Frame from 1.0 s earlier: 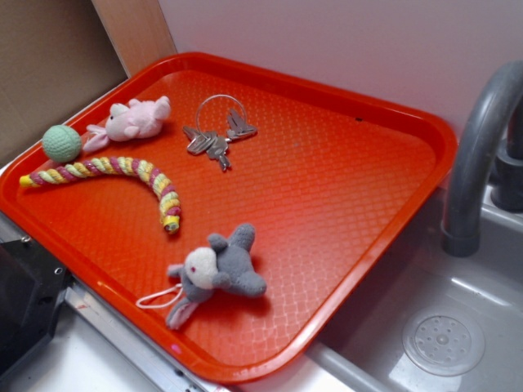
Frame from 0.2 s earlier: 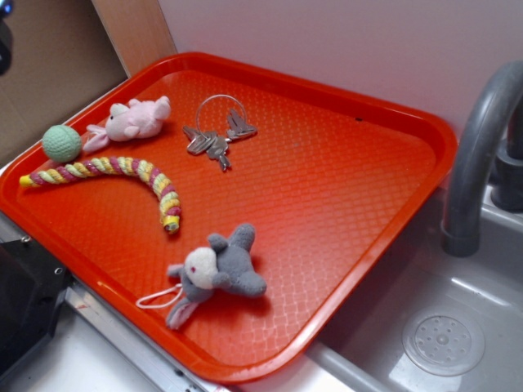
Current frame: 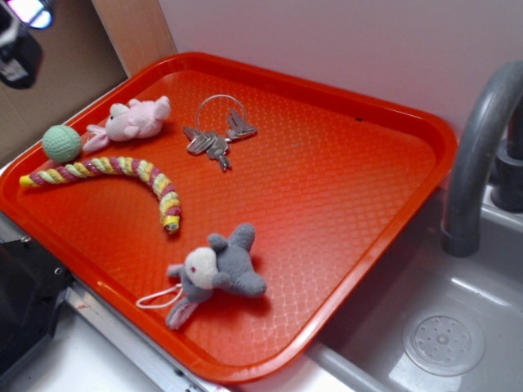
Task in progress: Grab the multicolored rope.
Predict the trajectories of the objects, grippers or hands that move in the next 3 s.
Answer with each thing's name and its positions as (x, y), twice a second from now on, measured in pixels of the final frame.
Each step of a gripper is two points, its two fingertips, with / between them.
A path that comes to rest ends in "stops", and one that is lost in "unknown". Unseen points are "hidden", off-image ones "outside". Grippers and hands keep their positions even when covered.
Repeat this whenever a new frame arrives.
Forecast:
robot's right gripper: (47, 12)/(43, 55) (98, 56)/(87, 97) (122, 97)/(109, 139) (141, 127)/(125, 170) (138, 143)/(123, 187) (138, 151)/(126, 186) (133, 159)/(127, 178)

